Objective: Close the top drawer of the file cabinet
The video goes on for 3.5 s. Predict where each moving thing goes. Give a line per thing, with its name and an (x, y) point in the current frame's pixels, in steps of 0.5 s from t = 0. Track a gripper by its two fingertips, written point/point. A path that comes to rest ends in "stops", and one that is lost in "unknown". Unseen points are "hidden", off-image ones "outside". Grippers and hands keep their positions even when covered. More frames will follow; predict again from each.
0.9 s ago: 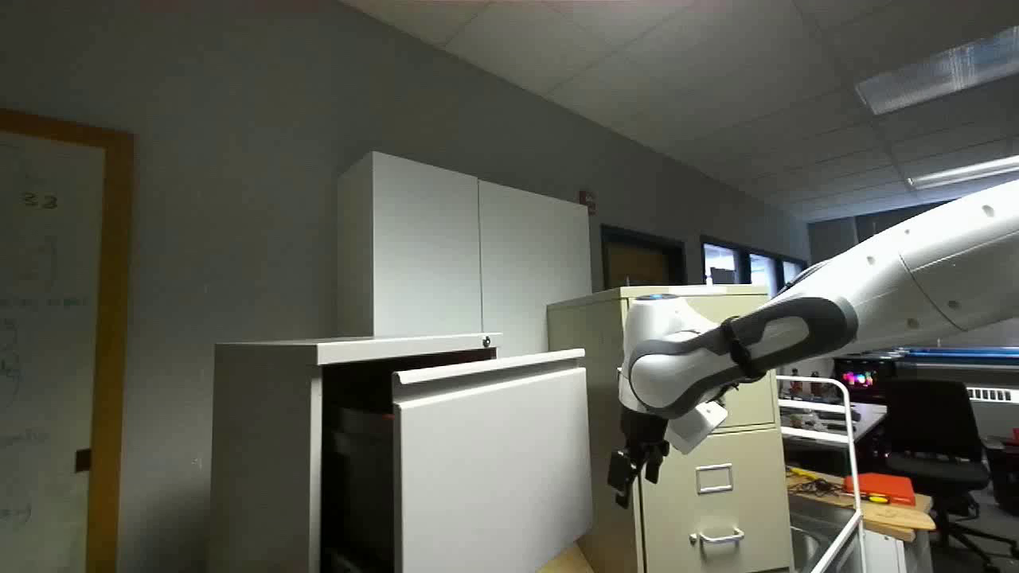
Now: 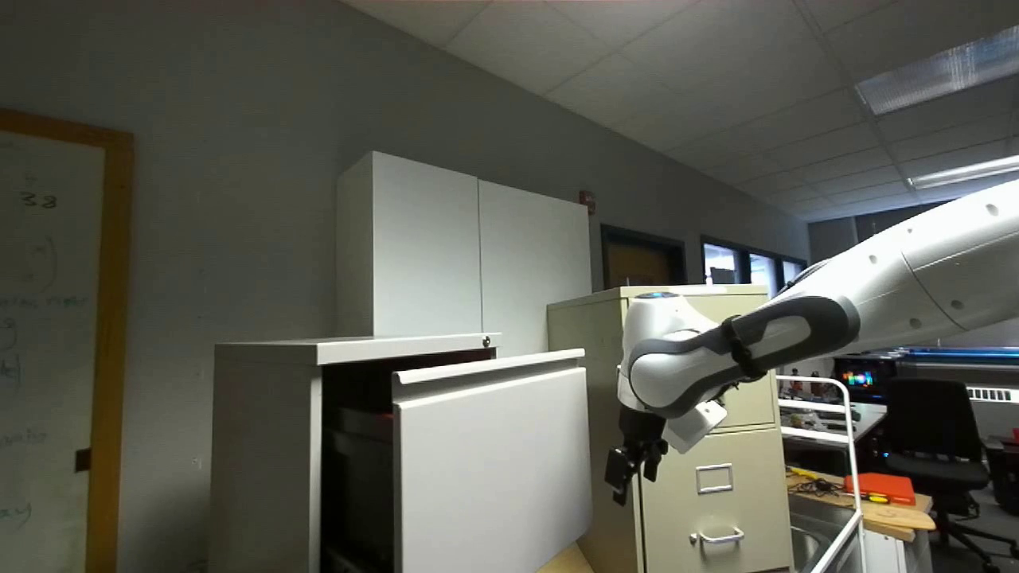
light gray cabinet drawer: (459, 466) (459, 466) (459, 466) (455, 466) (451, 466) (441, 465) (424, 460) (412, 457)
gripper: (651, 480)/(623, 502) (628, 472)/(608, 490) (574, 433)/(571, 436) (548, 388)/(548, 389) (530, 366)/(530, 366) (510, 365)/(510, 365) (476, 360)/(476, 360) (453, 353)/(452, 353)

